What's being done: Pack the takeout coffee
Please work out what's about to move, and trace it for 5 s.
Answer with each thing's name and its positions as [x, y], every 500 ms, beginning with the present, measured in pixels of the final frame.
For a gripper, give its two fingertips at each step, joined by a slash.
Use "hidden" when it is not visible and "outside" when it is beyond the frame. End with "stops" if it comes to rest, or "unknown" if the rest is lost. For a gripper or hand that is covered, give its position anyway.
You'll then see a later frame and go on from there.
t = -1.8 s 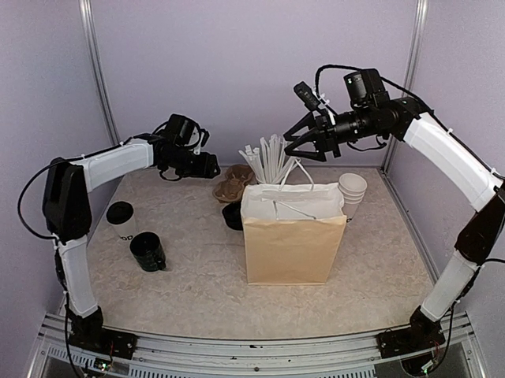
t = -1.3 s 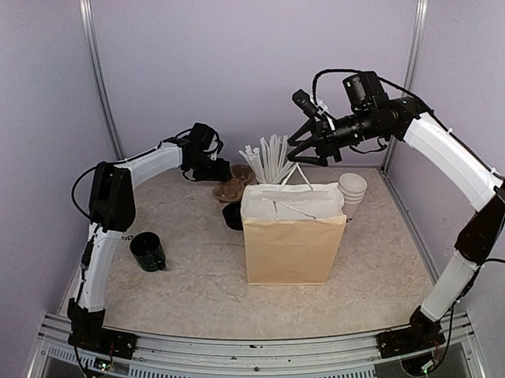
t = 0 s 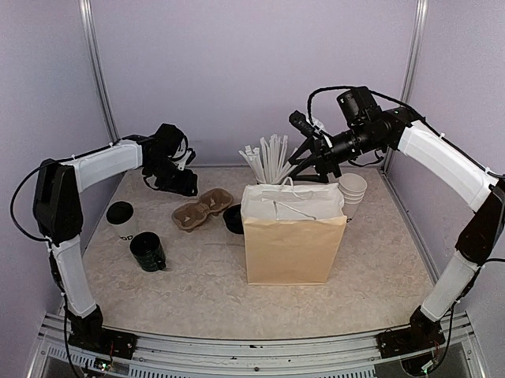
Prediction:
cardboard cup carrier: [203, 209] [203, 209] [203, 209] [203, 209] [203, 209] [201, 209] [200, 158] [229, 120] [249, 118] [278, 139] [297, 171]
robot's left gripper: [179, 191]/[196, 194] [196, 204]/[208, 208] [198, 203]/[209, 207] [200, 207]/[208, 210] [198, 207]/[208, 211] [198, 208]/[205, 210] [192, 158]/[200, 160] [224, 112]/[231, 114] [244, 121]/[249, 126] [267, 133]/[269, 141] [293, 175]/[294, 184]
robot's right gripper: [291, 177]/[291, 163] [293, 180]/[292, 165] [293, 180]/[293, 166] [293, 183]/[293, 168] [293, 183]/[293, 168] [294, 183]/[293, 169] [310, 172]/[309, 154] [308, 202]/[307, 183] [301, 186]/[301, 185] [297, 193]/[297, 193] [296, 194]/[296, 194]

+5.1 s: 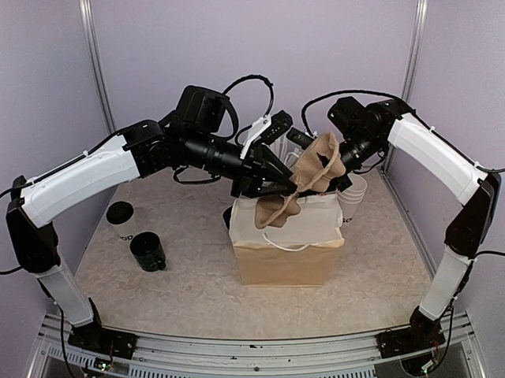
brown paper bag: [286, 239] [285, 241] [291, 240] [288, 242] [287, 244] [286, 242] [286, 241] [283, 240] [281, 240] [277, 240] [271, 243]
cardboard cup carrier: [301, 180] [300, 200] [305, 202] [308, 202] [314, 199] [316, 195] [310, 208] [303, 215] [294, 222] [285, 227] [274, 228]
robot's left gripper: [293, 179]/[295, 189] [288, 201]/[290, 211] [299, 200]/[301, 212] [301, 201]/[303, 213] [305, 196]/[307, 209] [308, 193]/[310, 206] [302, 203]/[305, 215] [291, 218]/[294, 229] [279, 222]/[282, 233] [275, 228]/[280, 238] [268, 231]/[272, 240]
robot's right gripper: [296, 195]/[296, 195] [296, 196]/[296, 196] [296, 196]/[296, 196] [296, 194]/[296, 194] [295, 192]/[295, 192] [295, 193]/[295, 193] [294, 193]/[294, 193] [293, 189]/[292, 189] [293, 189]/[292, 187] [305, 176]/[303, 169] [311, 181]/[311, 173]

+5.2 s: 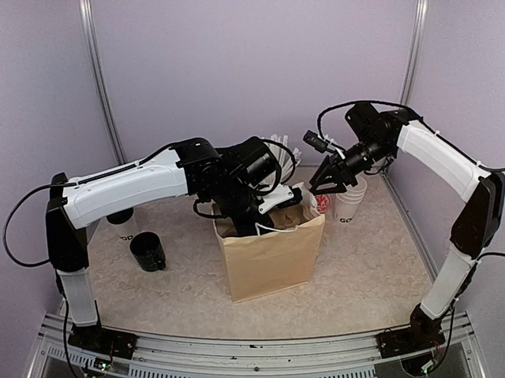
brown paper bag: [268, 244] [264, 245] [264, 245] [266, 245] [266, 244] [251, 225] [223, 220] [201, 252] [202, 294] [200, 292] [197, 288]
cardboard cup carrier: [270, 228] hidden hidden hidden hidden hidden hidden [210, 246] hidden hidden hidden
robot's left gripper: [264, 231]/[269, 240] [260, 242]/[265, 251] [261, 255]/[266, 264] [260, 254]/[268, 270] [265, 227]/[277, 247] [267, 178]/[285, 204] [233, 153]/[254, 180] [244, 162]/[263, 187] [216, 160]/[243, 188] [162, 156]/[193, 169] [155, 167]/[187, 175]
robot's right gripper: [312, 192]/[312, 184] [314, 207]/[315, 198] [315, 207]/[316, 199] [315, 208]/[316, 198] [314, 203]/[315, 193] [314, 192]/[314, 181] [314, 187]/[314, 176] [301, 196]/[299, 183] [289, 225]/[281, 209] [245, 324]/[229, 294] [226, 359]/[210, 320]

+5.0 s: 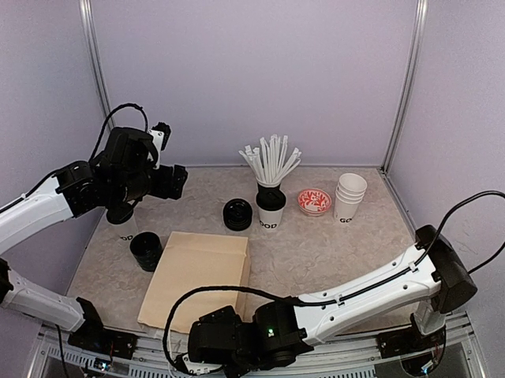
brown paper bag: [197, 288] [198, 282] [198, 272] [212, 256] [231, 241] [230, 241] [230, 239] [250, 208] [272, 204] [274, 231] [266, 237]
robot's left gripper: [154, 168]/[186, 175] [137, 172]/[170, 176] [149, 177]/[177, 184] [167, 186]/[190, 199] [200, 187]/[224, 213] [213, 160]/[232, 180] [242, 161]/[242, 162] [268, 127]/[269, 128] [261, 111]/[261, 111] [246, 149]/[247, 149] [243, 157]/[256, 163]
robot's right gripper: [225, 358]/[209, 320] [211, 317]/[207, 307] [207, 278]/[207, 277] [238, 216]/[238, 216] [248, 209]/[250, 185] [255, 220]/[250, 186] [220, 227]/[220, 226] [241, 165]/[241, 165] [267, 144]/[267, 144] [258, 180]/[257, 180] [270, 224]/[263, 204]

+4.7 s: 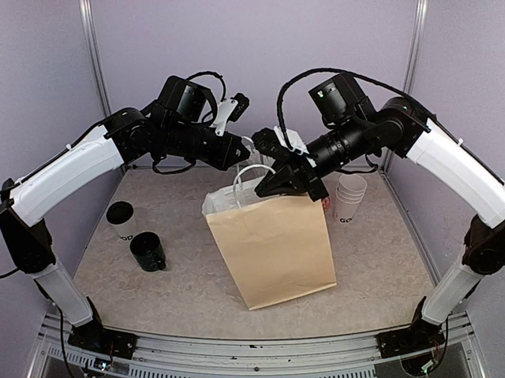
brown paper bag: [271, 239] [262, 235] [263, 233] [269, 250] [283, 302] [288, 290] [285, 259] [269, 246] [261, 230] [259, 210] [245, 213]
robot's left gripper: [247, 155]/[247, 155] [244, 159]/[266, 174] [229, 159]/[249, 176] [283, 211]/[284, 212] [298, 268]/[298, 269] [308, 277]/[308, 278] [269, 171]/[270, 172] [263, 179]/[269, 185] [265, 171]/[266, 172] [269, 127]/[270, 127] [239, 156]/[258, 172]
robot's right gripper: [258, 193]/[258, 193] [286, 223]/[273, 188] [315, 182]/[309, 146] [326, 155]/[329, 128] [326, 154]/[331, 129] [325, 170]/[327, 146] [334, 180]/[327, 151] [304, 233]/[290, 200] [264, 227]/[262, 220] [260, 158]/[260, 158] [272, 209]/[268, 176]

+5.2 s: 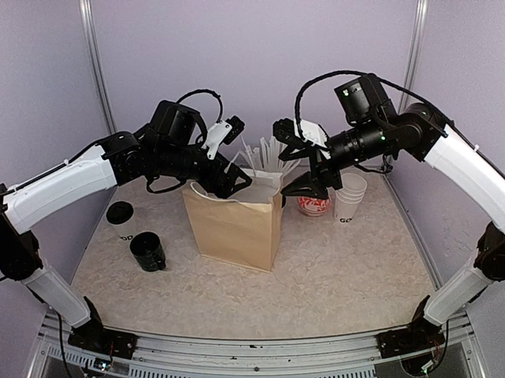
brown paper bag: [234, 220] [234, 218] [234, 216] [234, 216] [237, 224] [246, 256] [250, 280] [242, 285] [227, 269] [215, 252] [213, 246]
robot's left gripper: [228, 165]/[250, 182] [197, 135]/[221, 152] [166, 142]/[192, 153] [166, 145]/[192, 156] [158, 145]/[188, 155] [145, 155]/[175, 161] [137, 158]/[167, 163] [145, 165]/[174, 172] [147, 172]/[174, 179] [146, 170]/[173, 177] [143, 167]/[171, 173]
robot's right gripper: [282, 193]/[281, 159] [266, 171]/[271, 143] [246, 173]/[252, 152] [250, 171]/[251, 168] [261, 186]/[261, 186] [252, 232]/[252, 232] [263, 264]/[263, 263] [247, 238]/[247, 237] [225, 221]/[225, 221] [225, 205]/[224, 199] [252, 193]/[252, 173]

